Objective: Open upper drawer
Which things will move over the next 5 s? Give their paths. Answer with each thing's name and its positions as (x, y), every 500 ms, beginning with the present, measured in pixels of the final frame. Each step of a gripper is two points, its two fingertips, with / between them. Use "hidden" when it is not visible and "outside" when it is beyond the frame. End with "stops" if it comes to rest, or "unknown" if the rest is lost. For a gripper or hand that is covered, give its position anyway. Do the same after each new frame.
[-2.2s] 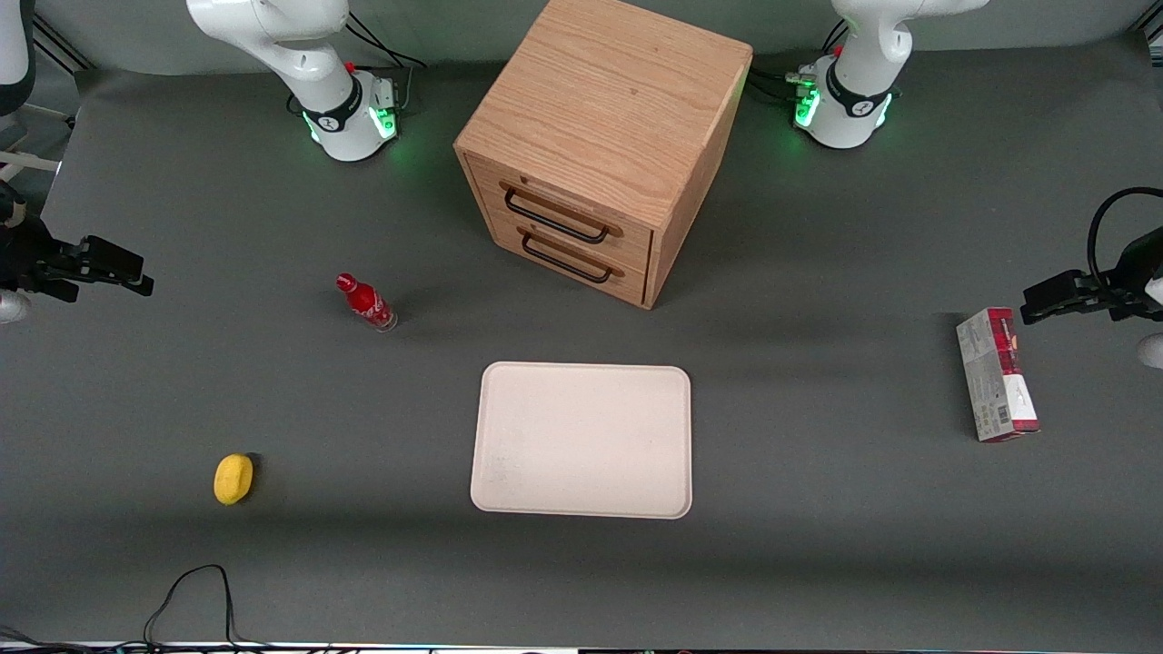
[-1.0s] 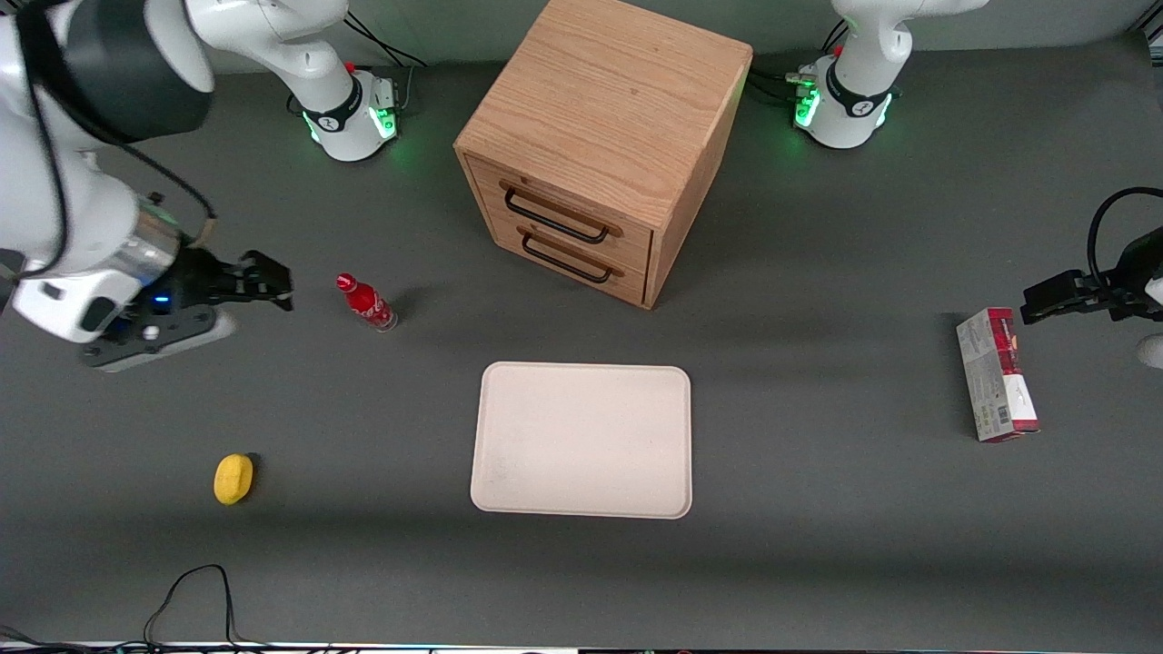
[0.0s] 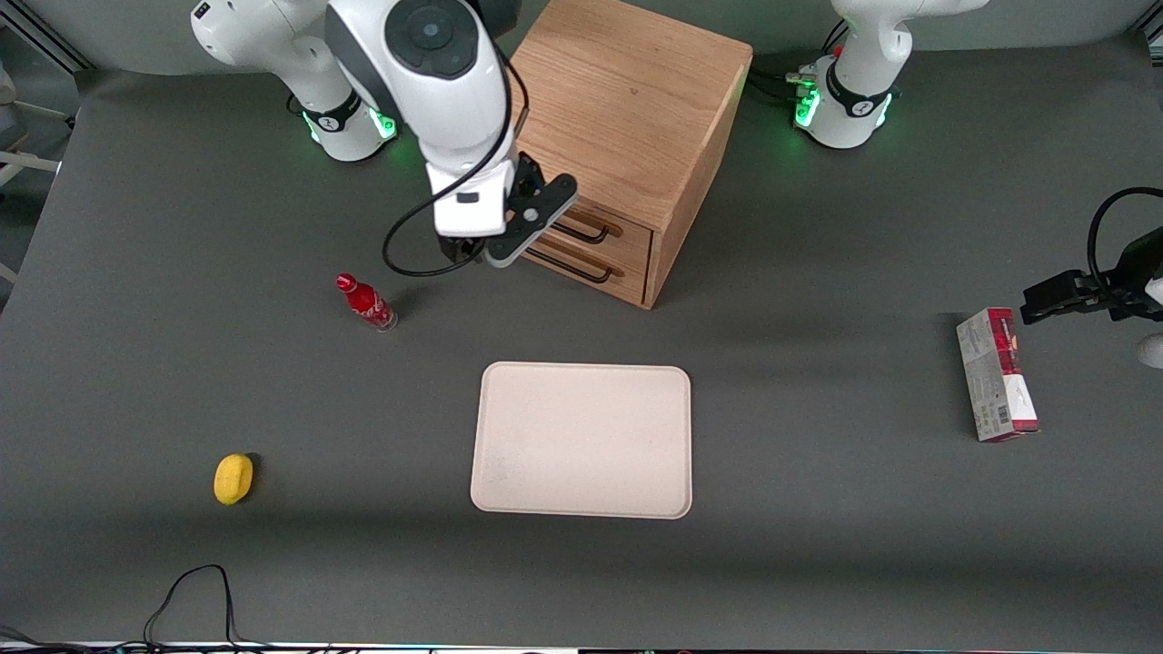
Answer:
gripper: (475, 257)/(522, 213) (505, 248)/(543, 197) (513, 246)/(542, 191) (514, 257)/(542, 203) (521, 270)/(548, 219) (525, 274)/(552, 224) (529, 275)/(553, 224) stops

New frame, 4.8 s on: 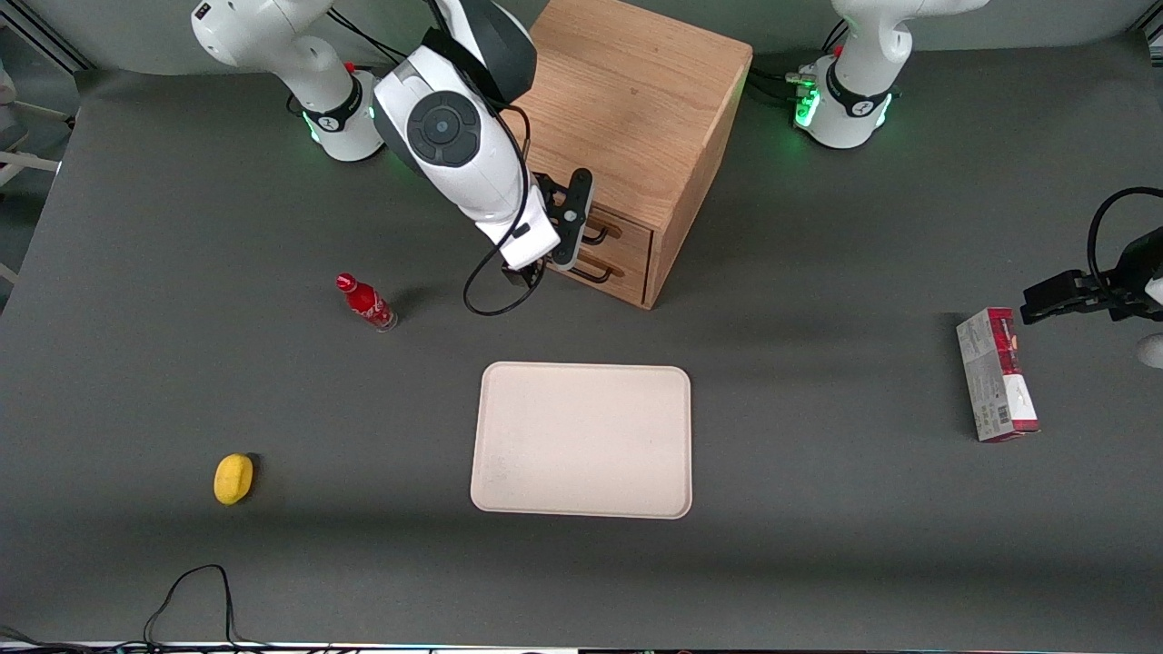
wooden upper drawer with black handle: (594, 154) (594, 155) (587, 166) (573, 191) (562, 209) (550, 232) (537, 254) (525, 273) (518, 283) stops
gripper: (537, 273)/(552, 218) (535, 276)/(551, 222) (519, 292)/(543, 240) (495, 321)/(525, 272) (489, 343)/(521, 295) (469, 372)/(506, 325) (450, 392)/(489, 347) (425, 420)/(464, 373) (419, 425)/(457, 376) (415, 425)/(453, 376) (387, 421)/(431, 367)

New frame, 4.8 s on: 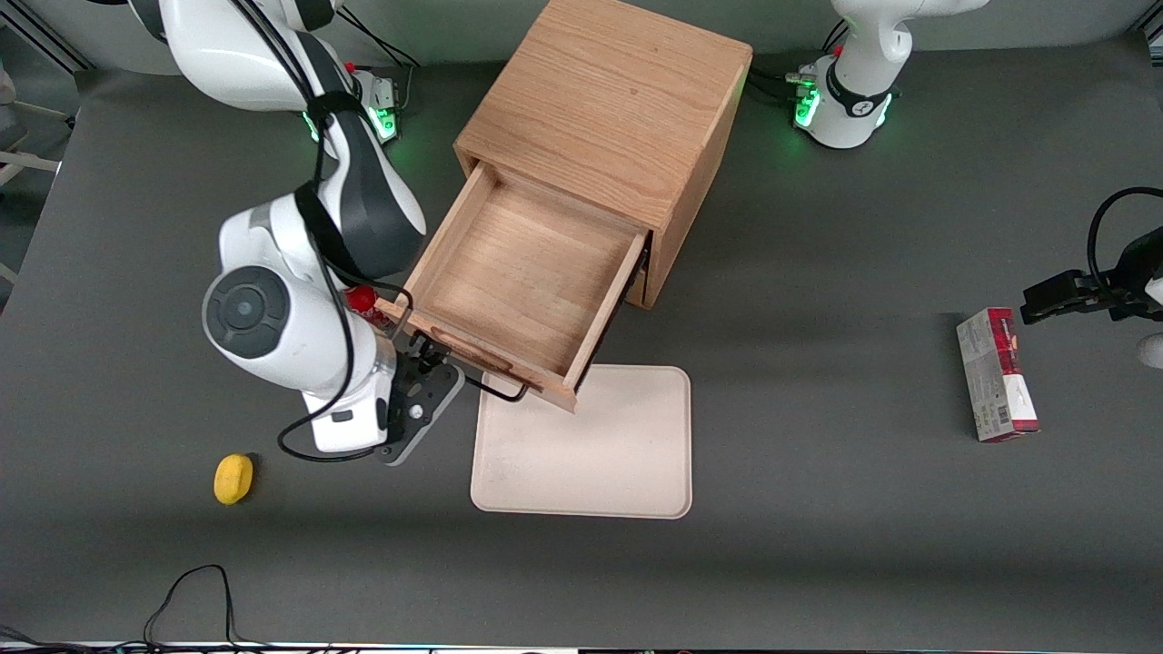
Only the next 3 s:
gripper: (401, 426)/(442, 374) (343, 389)/(396, 337) (186, 340)/(260, 302) (93, 319)/(168, 296) (77, 305)/(147, 289) stops

